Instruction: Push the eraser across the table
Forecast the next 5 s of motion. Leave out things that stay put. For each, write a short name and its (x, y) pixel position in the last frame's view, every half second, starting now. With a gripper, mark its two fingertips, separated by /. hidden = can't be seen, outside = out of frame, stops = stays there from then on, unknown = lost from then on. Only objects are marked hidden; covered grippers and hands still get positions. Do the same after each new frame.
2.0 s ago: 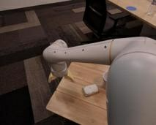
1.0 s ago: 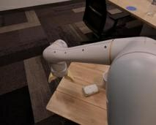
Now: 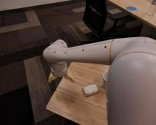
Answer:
robot's right gripper: (54, 82)/(73, 81) (54, 82)/(73, 81) (54, 82)/(73, 81) (54, 82)/(73, 81) (58, 85)/(76, 85) (74, 93)/(93, 93) (76, 94)/(95, 94) (88, 99)/(107, 98) (91, 100)/(109, 99) (93, 101)/(111, 103) (109, 104)/(129, 108)

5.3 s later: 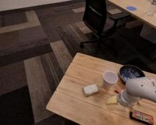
black eraser with orange label: (142, 117) (142, 117) (149, 120) (150, 122) (151, 122) (151, 123) (154, 124) (155, 124) stops
robot's right gripper: (110, 104)/(129, 108) (111, 106)/(129, 110) (119, 106)/(139, 113) (132, 114)/(155, 124) (119, 108)/(139, 114) (118, 108)/(138, 113) (128, 111)/(149, 119) (139, 115)/outside (131, 109)/(155, 118) (128, 108)/(150, 117) (126, 109)/(148, 118)

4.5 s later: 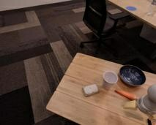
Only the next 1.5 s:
robot's right gripper: (128, 108)/(150, 117) (126, 109)/(148, 118) (127, 111)/(148, 119) (137, 116)/outside

